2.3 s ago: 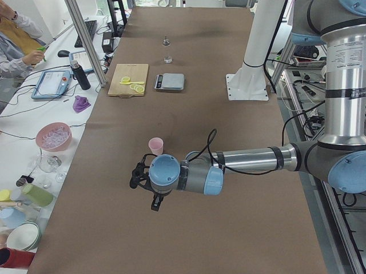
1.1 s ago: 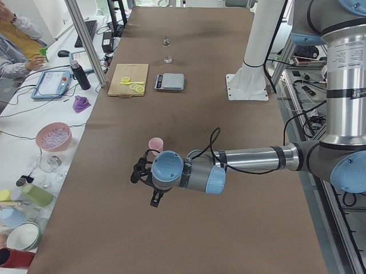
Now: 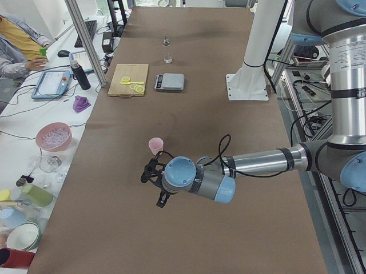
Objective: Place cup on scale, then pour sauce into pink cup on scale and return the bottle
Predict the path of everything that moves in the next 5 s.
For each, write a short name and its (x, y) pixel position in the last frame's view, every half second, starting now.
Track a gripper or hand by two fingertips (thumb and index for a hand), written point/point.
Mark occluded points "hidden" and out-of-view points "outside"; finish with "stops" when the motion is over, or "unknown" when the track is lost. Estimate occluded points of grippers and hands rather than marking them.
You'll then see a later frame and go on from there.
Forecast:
robot's left gripper: (162, 199)/(171, 180) (163, 207)/(172, 187) (166, 213)/(174, 192) (166, 216)/(173, 195) (165, 215)/(171, 193) (163, 213)/(169, 191) (163, 212)/(168, 190) (162, 211)/(167, 190) (160, 208)/(165, 187) stops
robot's right gripper: (184, 2)/outside (182, 1)/outside (181, 3)/outside (185, 6)/(181, 4) (188, 14)/(181, 12) (186, 25)/(178, 23) (184, 33)/(175, 31) (181, 35)/(173, 34) (178, 37)/(170, 35) (172, 38)/(166, 36) (173, 40)/(166, 38)

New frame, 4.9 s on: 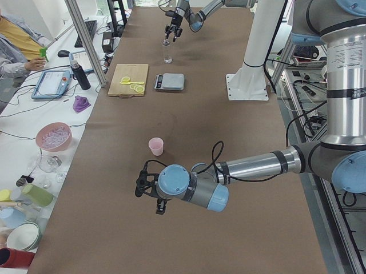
human hand on the left: (43, 58)/(46, 60) (43, 58)/(46, 60) (43, 58)/(46, 60) (40, 55)/(44, 58) (22, 43)/(28, 41) (10, 25)/(14, 21) (1, 7)/(2, 2) (1, 9)/(2, 4) (1, 10)/(3, 6) (2, 11)/(3, 6) (1, 8)/(1, 3)
robot's right gripper: (173, 40)/(166, 38) (172, 43)/(164, 40) (171, 45)/(163, 41) (171, 47)/(163, 44) (170, 49)/(162, 46) (169, 49)/(161, 46) (170, 51)/(163, 48) stops

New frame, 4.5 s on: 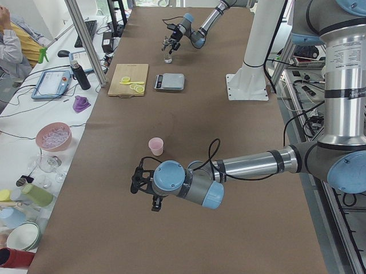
pink plastic cup: (156, 146) (156, 146) (156, 146) (156, 146) (156, 146) (156, 146) (156, 147) (156, 147) (159, 125) (162, 90) (166, 78)
clear glass sauce bottle: (167, 51) (166, 51) (166, 51) (166, 50) (166, 48) (166, 46) (167, 45) (167, 44) (168, 42) (170, 38) hidden
robot's left gripper: (155, 203)/(160, 182) (155, 203)/(160, 182) (155, 203)/(160, 181) (152, 200)/(157, 179) (148, 183)/(152, 163) (147, 163)/(150, 147) (151, 156)/(152, 142) (155, 155)/(156, 147) (152, 132)/(152, 132) (159, 91)/(159, 90) (169, 77)/(169, 76)
robot's right gripper: (169, 52)/(162, 49) (168, 52)/(162, 50) (167, 52)/(161, 49) (165, 51)/(160, 48) (166, 50)/(160, 47) (167, 48)/(162, 45) (168, 45)/(163, 42) (168, 45)/(163, 42) (167, 43)/(162, 40) (167, 39)/(162, 35) (169, 37)/(164, 33)

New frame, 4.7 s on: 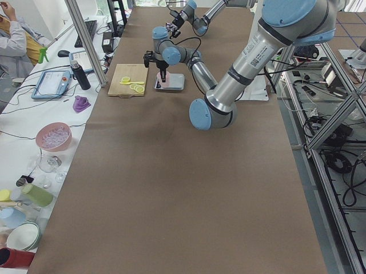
pink plastic cup: (164, 79) (167, 77) (170, 74) (172, 73) hidden (172, 73) stops
clear glass sauce bottle: (170, 37) hidden hidden hidden (172, 37) (174, 43) (176, 47) (178, 48) (178, 49) (177, 50) (175, 51)
human hand on the left: (2, 7)/(3, 2) (2, 7)/(4, 3) (3, 7)/(4, 3) (2, 6)/(2, 1) (1, 5)/(1, 1) (1, 5)/(1, 1) (2, 6)/(2, 1) (2, 7)/(3, 3) (2, 7)/(2, 2) (1, 6)/(1, 1) (10, 18)/(11, 16)
robot's left gripper: (163, 83)/(163, 83) (170, 75)/(170, 75) (172, 75)/(172, 75) (169, 78)/(170, 70) (163, 89)/(166, 78) (155, 109)/(160, 96) (152, 123)/(158, 110) (152, 127)/(159, 114) (153, 129)/(159, 116) (153, 130)/(160, 117) (154, 134)/(160, 121)
robot's right gripper: (168, 38)/(163, 34) (169, 37)/(164, 33) (169, 37)/(164, 33) (169, 37)/(163, 33) (171, 39)/(165, 34) (175, 46)/(169, 41) (180, 51)/(174, 45) (182, 53)/(175, 46) (181, 53)/(175, 47) (179, 54)/(173, 48) (177, 55)/(170, 50)

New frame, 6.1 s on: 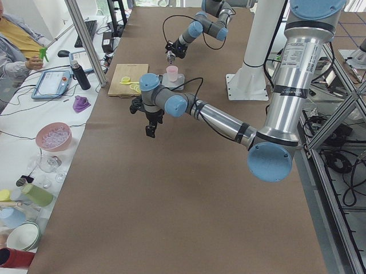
clear glass sauce bottle: (172, 54) (170, 52) (169, 50) (168, 49) (167, 47) (167, 46) (168, 45) (168, 44) (167, 42) (166, 40) (165, 38)
robot's right gripper: (173, 55)/(166, 51) (173, 53)/(165, 49) (172, 50)/(165, 47) (171, 50)/(163, 47) (170, 48)/(162, 45) (170, 46)/(162, 44) (170, 46)/(162, 44) (171, 46)/(163, 43) (172, 48)/(165, 43) (169, 45)/(162, 39) (166, 37)/(161, 32)

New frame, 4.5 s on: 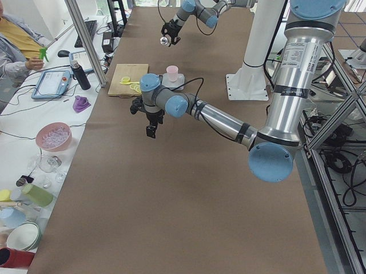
clear glass sauce bottle: (166, 40) (165, 38) (165, 35) (168, 31) (170, 30) (171, 30) stops
human hand on the left: (39, 58)/(43, 61) (39, 58)/(43, 61) (39, 58)/(43, 61) (39, 58)/(43, 61) (29, 46)/(33, 47) (17, 34)/(21, 32) (6, 21)/(9, 17) (3, 18)/(6, 13) stops
robot's right gripper: (169, 44)/(162, 38) (166, 37)/(161, 32) (165, 37)/(160, 33) (168, 32)/(165, 29) (170, 31)/(166, 28) (171, 30)/(168, 27) (173, 30)/(169, 27) stops

